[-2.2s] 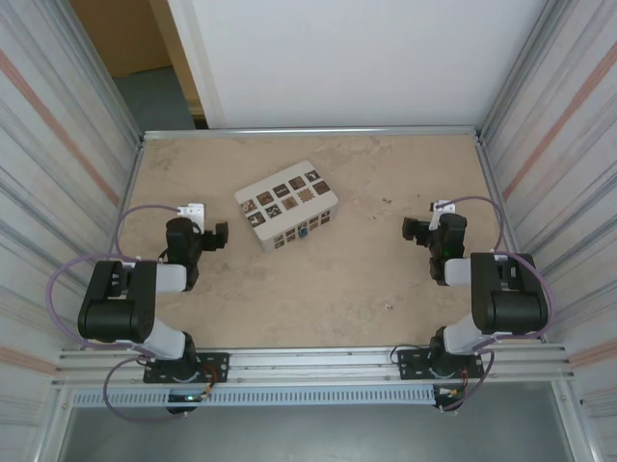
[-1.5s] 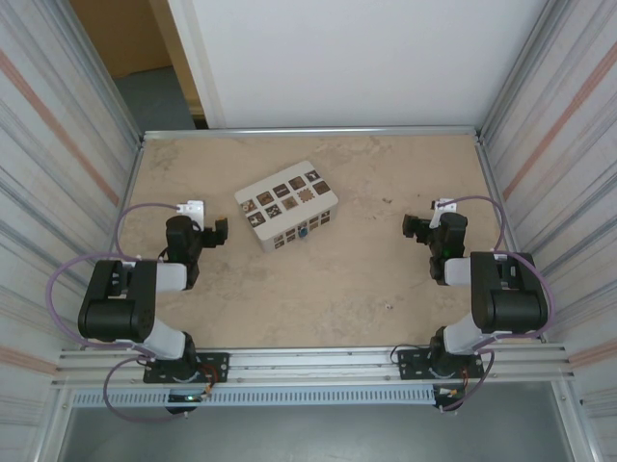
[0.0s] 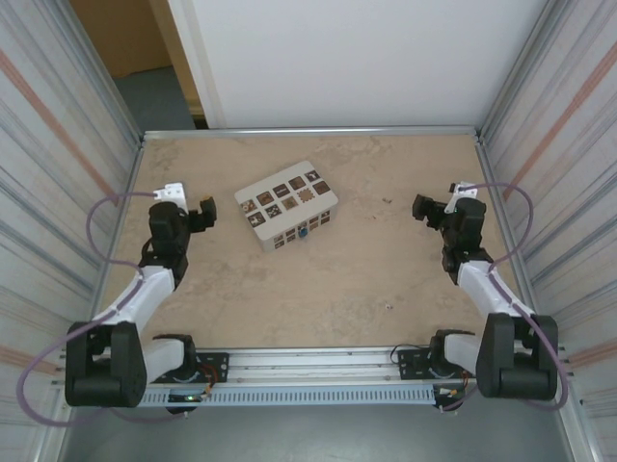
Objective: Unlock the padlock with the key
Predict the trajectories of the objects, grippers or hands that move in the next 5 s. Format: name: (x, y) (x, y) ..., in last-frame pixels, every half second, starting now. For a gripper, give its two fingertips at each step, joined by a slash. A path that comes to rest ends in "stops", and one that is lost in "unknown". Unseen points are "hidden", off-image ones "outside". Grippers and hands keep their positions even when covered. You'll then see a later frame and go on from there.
white box with picture squares: (286, 205) (286, 205) (286, 205) (286, 205) (286, 205) (297, 207) (308, 210) stops
robot's left gripper: (171, 204)/(206, 199) (185, 222)/(214, 209) (224, 241)/(245, 225) (241, 237)/(259, 218) (250, 219)/(267, 200) (257, 212)/(275, 195) (268, 203)/(288, 187) (271, 200)/(292, 185) (248, 193)/(270, 180) (230, 225)/(253, 215) (215, 243)/(241, 232)
robot's right gripper: (423, 197)/(456, 204) (398, 201)/(426, 211) (353, 211)/(379, 218) (328, 196)/(353, 203) (312, 191)/(336, 197) (318, 200)/(341, 205) (323, 223)/(348, 228) (324, 226)/(351, 231) (353, 225)/(385, 230) (379, 264)/(406, 266) (384, 292)/(401, 291)

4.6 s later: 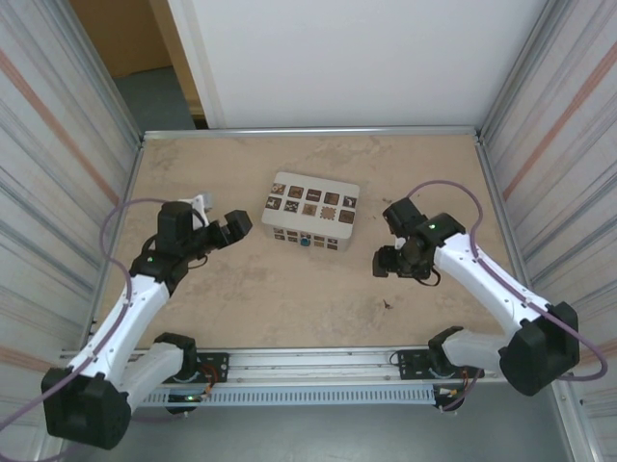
robot's left gripper: (225, 230)/(250, 220) (215, 243)/(242, 232) (214, 244)/(241, 233) (214, 245)/(242, 233) (213, 245)/(241, 233) (212, 243)/(240, 231) (213, 240)/(240, 229) (236, 239)/(255, 221) (279, 237)/(284, 209) (299, 235)/(300, 206) (304, 230)/(303, 200)
robot's right gripper: (381, 272)/(406, 273) (384, 294)/(399, 293) (383, 302)/(394, 301) (384, 306)/(394, 305) (384, 308)/(391, 307) (387, 307)/(389, 307) (381, 295)/(381, 295) (363, 261)/(363, 261) (341, 230)/(341, 230) (320, 223)/(320, 223) (298, 219)/(298, 219)

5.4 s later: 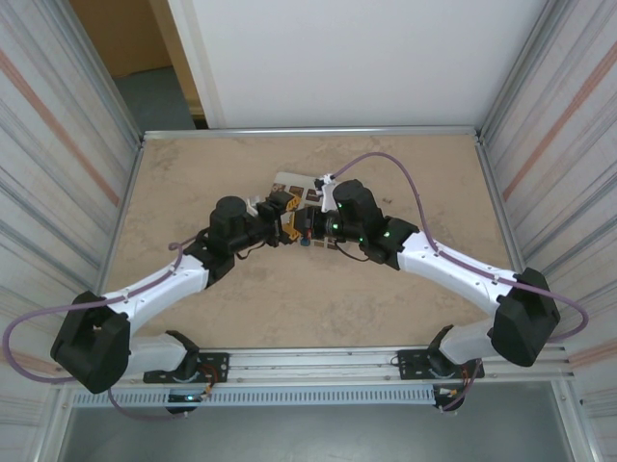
small key: (292, 221) (293, 220) (296, 219) (296, 206) (296, 189) (301, 191) (301, 191) (302, 192) (303, 194) (314, 205) (328, 217)
robot's left gripper: (303, 222)/(301, 202) (300, 218)/(299, 209) (299, 214)/(299, 212) (295, 211)/(295, 210) (297, 176)/(298, 176) (305, 177)/(305, 177) (306, 179)/(306, 179) (307, 179)/(307, 179) (306, 181)/(306, 181) (282, 185)/(290, 187) (260, 228)/(277, 231)
robot's right gripper: (292, 218)/(292, 218) (295, 215)/(295, 215) (297, 214)/(297, 214) (303, 214)/(310, 214) (307, 197)/(314, 198) (296, 201)/(300, 202) (297, 200)/(299, 200) (297, 199)/(298, 199) (298, 202)/(298, 202) (319, 210)/(319, 210) (335, 226)/(335, 226)

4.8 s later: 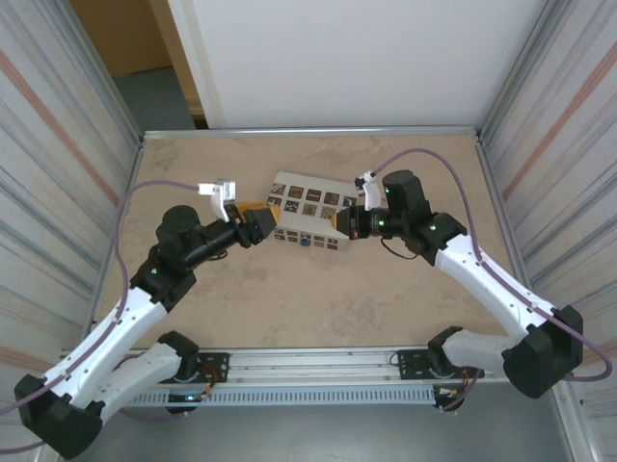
small key: (329, 216) (326, 218) (321, 216) (316, 216) (314, 217) stops
robot's left gripper: (265, 206)/(279, 210) (259, 244)/(277, 247) (264, 250)/(282, 251) (271, 252)/(289, 253) (273, 249)/(291, 251) (280, 233)/(295, 234) (283, 224)/(298, 224) (296, 242)/(311, 248) (298, 240)/(311, 245) (302, 239)/(313, 243) (305, 239)/(314, 241)
robot's right gripper: (333, 221)/(333, 221) (333, 224)/(333, 224) (323, 223)/(323, 223) (322, 223)/(322, 223) (315, 226)/(315, 226) stops

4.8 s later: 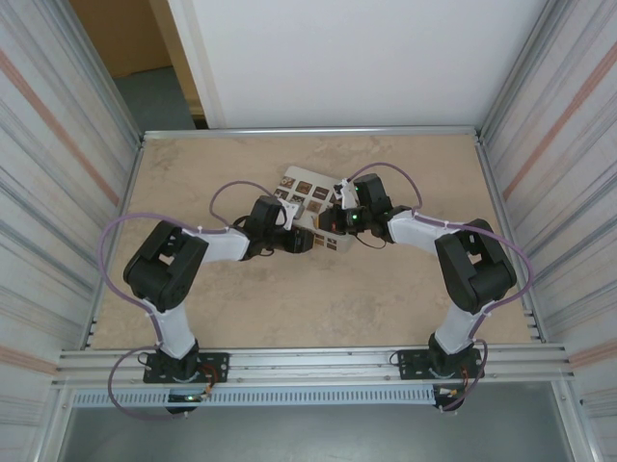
small key: (312, 219) (312, 219) (314, 221) (330, 238) hidden hidden (322, 245) (319, 242) stops
robot's right gripper: (316, 224)/(316, 224) (316, 224)/(316, 224) (318, 227)/(318, 227) (335, 246)/(335, 246) (330, 266)/(330, 266) (330, 261)/(330, 261) (328, 255)/(328, 255) (325, 252)/(325, 252) stops

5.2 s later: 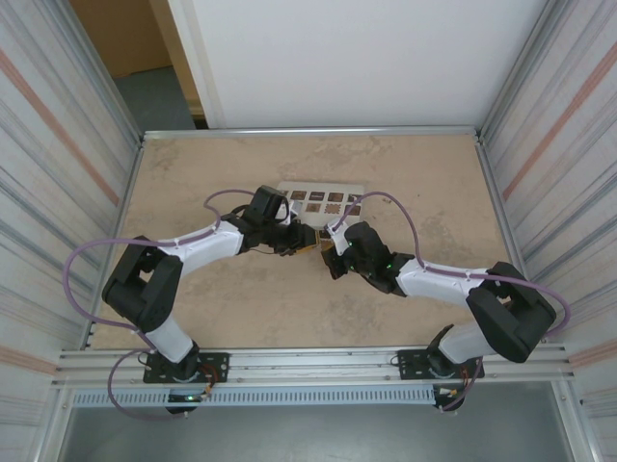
robot's right gripper: (324, 251)/(324, 251) (323, 249)/(323, 249) (323, 247)/(323, 247) (324, 247)/(324, 247) (324, 246)/(324, 246) (322, 243)/(322, 243) (320, 239)/(320, 239) (319, 234)/(319, 234) (319, 236)/(319, 236) (322, 244)/(322, 244) (327, 251)/(327, 251)

